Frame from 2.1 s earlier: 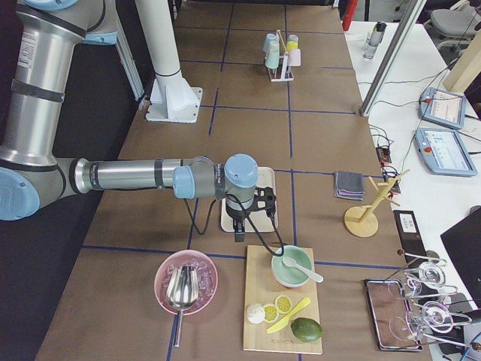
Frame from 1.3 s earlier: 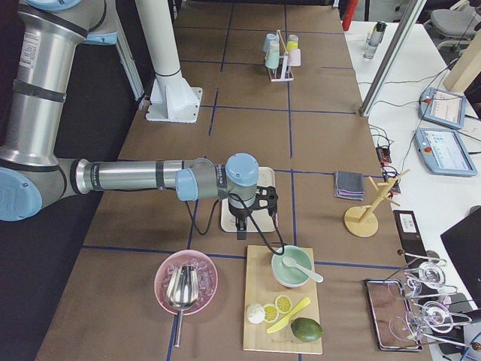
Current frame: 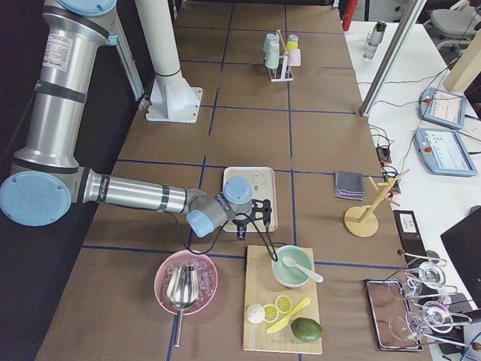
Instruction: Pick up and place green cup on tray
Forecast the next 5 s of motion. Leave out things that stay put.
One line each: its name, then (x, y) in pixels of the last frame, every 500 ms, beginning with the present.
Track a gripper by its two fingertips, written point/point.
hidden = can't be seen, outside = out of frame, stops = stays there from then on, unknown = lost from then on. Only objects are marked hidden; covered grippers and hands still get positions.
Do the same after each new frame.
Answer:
cream rectangular tray: (250, 199) (250, 199) (250, 199) (250, 199) (251, 195) (255, 184) (258, 172) (264, 154) (270, 125) (263, 112) (257, 106)
robot's right gripper: (243, 220)/(243, 236) (245, 223)/(245, 238) (244, 226)/(244, 238) (244, 227)/(244, 236) (246, 227)/(246, 234) (247, 227)/(247, 228) (252, 212)/(252, 213) (263, 182)/(263, 183) (268, 142)/(268, 143) (259, 127)/(259, 127) (253, 124)/(253, 124)

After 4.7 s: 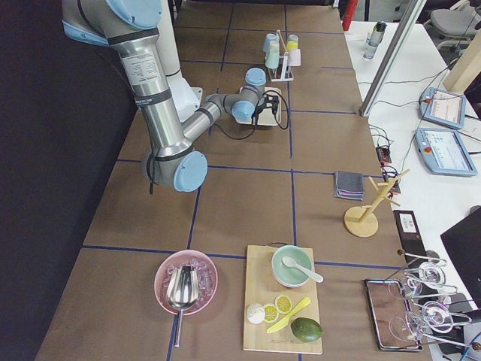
robot's right gripper: (255, 125)/(255, 125) (251, 125)/(251, 125) (250, 127)/(250, 128) (250, 127)/(250, 129) (259, 122)/(257, 133) (271, 131)/(272, 146) (267, 176)/(274, 195) (248, 213)/(255, 236) (237, 223)/(242, 248) stops

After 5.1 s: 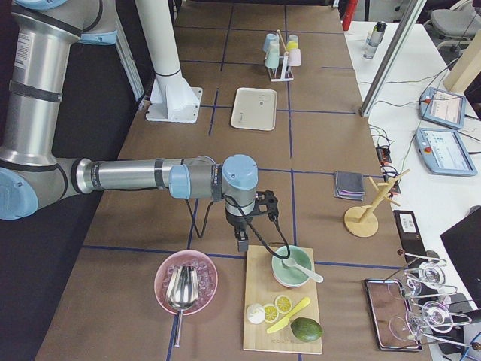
robot's left gripper: outside outside outside outside/(294, 2) outside/(282, 7) (289, 7)/(275, 8) (282, 20)/(269, 18) (280, 35)/(268, 33) (280, 46)/(268, 42) (280, 52)/(268, 48) (279, 54)/(268, 50)

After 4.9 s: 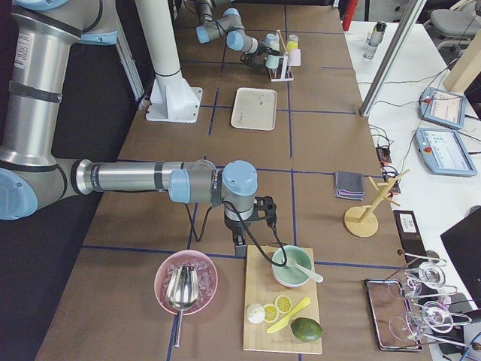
pale green cup: (273, 58) (273, 57) (273, 56) (274, 55) (274, 55) (274, 54) (275, 50) (276, 41) (274, 32) (266, 40) (263, 51)
robot's left gripper: (280, 53)/(268, 49) (280, 57)/(268, 53) (280, 62)/(269, 57) (281, 64)/(270, 59) (281, 65)/(270, 60) (280, 64)/(272, 61) (281, 60)/(274, 57) (283, 50)/(275, 47) (282, 38)/(274, 38) (276, 39)/(266, 45) (270, 44)/(261, 53)

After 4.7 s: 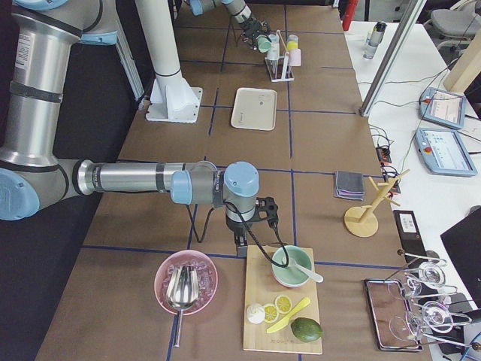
pale green cup: (263, 44) (264, 56) (264, 69) (266, 82) (267, 94) (269, 107) stops
robot's left gripper: (272, 42)/(262, 50) (270, 47)/(261, 56) (273, 70)/(265, 76) (274, 87)/(266, 92) (272, 93)/(263, 97) (271, 95)/(262, 100) (271, 94)/(261, 98) (275, 86)/(263, 90) (283, 65)/(271, 70) (292, 38)/(278, 43) (299, 15)/(285, 21)

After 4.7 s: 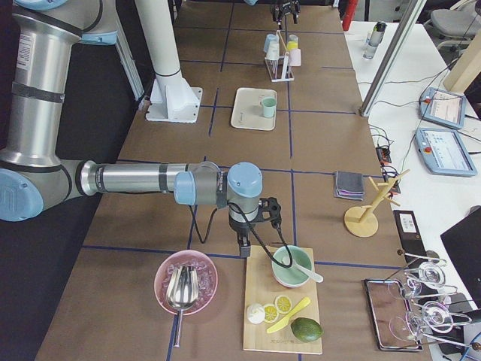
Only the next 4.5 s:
robot's left gripper: (296, 26)/(282, 32) (299, 5)/(286, 11) outside outside outside outside stops

